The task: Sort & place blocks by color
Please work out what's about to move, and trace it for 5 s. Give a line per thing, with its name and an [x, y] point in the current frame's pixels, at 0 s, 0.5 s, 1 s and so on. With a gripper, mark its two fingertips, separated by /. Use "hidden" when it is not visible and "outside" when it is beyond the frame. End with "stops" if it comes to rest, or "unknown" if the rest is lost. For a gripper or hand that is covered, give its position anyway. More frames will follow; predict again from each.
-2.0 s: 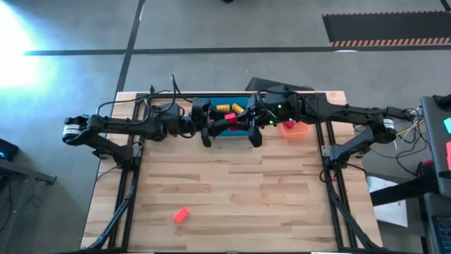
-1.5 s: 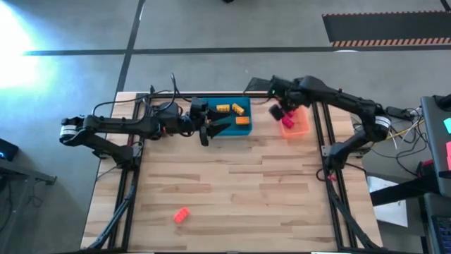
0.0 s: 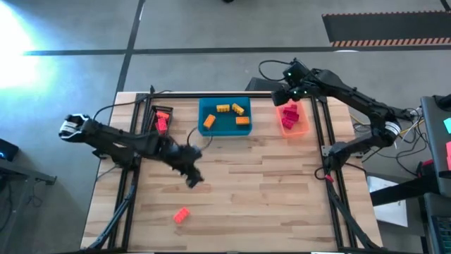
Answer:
red block: [181, 215] [181, 215] hidden hidden hidden [172, 185] [167, 140] [155, 117] stops
robot's left gripper: [199, 172]/[204, 179] [179, 203]/[183, 212] [178, 209]/[184, 218] [173, 201]/[180, 209] [174, 197]/[179, 204] [179, 191]/[183, 195] [168, 124]/[173, 126] [152, 109]/[157, 110] [150, 108]/[160, 110] [171, 115]/[180, 120] [182, 132]/[184, 134]
robot's right gripper: [280, 99]/[288, 96] [274, 97]/[281, 94] [270, 102]/[277, 99] [267, 105]/[275, 102] [268, 105]/[275, 102] [268, 106]/[275, 102] [270, 103]/[277, 99] [268, 105]/[275, 101] [268, 107]/[274, 103] [257, 112]/[261, 105] [273, 125]/[277, 119]

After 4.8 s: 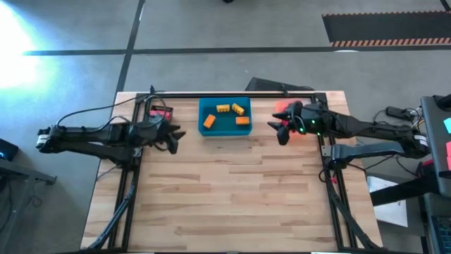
robot's left gripper: [181, 127]/[185, 132] [182, 139]/[182, 139] [183, 141]/[183, 141] [177, 144]/[177, 144] [173, 147]/[173, 147] [176, 151]/[176, 151] [179, 156]/[179, 156] stops
robot's right gripper: [267, 121]/[271, 115] [277, 126]/[280, 119] [289, 128]/[290, 120] [293, 129]/[294, 121] [291, 131]/[292, 123] [287, 132]/[289, 125] stops

